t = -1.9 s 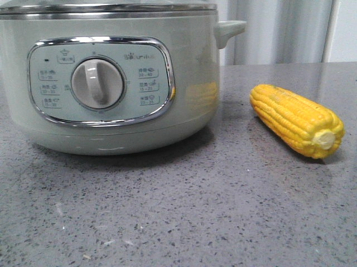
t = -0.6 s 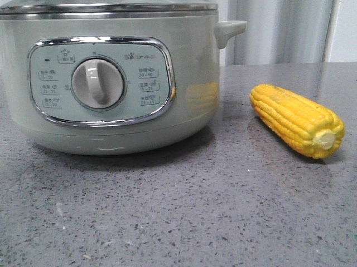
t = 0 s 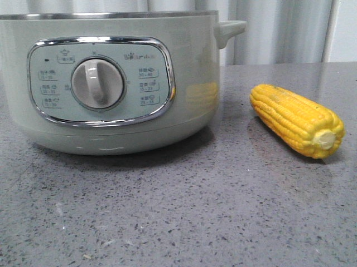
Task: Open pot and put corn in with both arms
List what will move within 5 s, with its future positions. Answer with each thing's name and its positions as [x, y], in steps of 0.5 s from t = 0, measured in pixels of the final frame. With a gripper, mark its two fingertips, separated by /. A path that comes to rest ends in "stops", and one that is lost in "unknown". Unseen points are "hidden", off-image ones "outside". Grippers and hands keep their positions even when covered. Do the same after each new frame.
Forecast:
glass pot lid with metal rim: hidden hidden hidden hidden hidden [3, 113] [4, 117] [5, 122] [6, 126] stops

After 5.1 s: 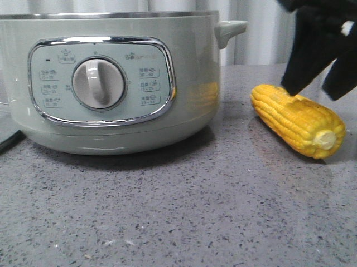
yellow corn cob: [297, 121] [293, 119] [294, 118] [319, 54] [308, 1] [163, 1] hidden hidden hidden hidden hidden
right gripper: [289, 93]/[331, 98] [275, 119]/[322, 115] [285, 119]/[319, 112] outside outside outside outside [109, 12]/[147, 14] outside outside outside

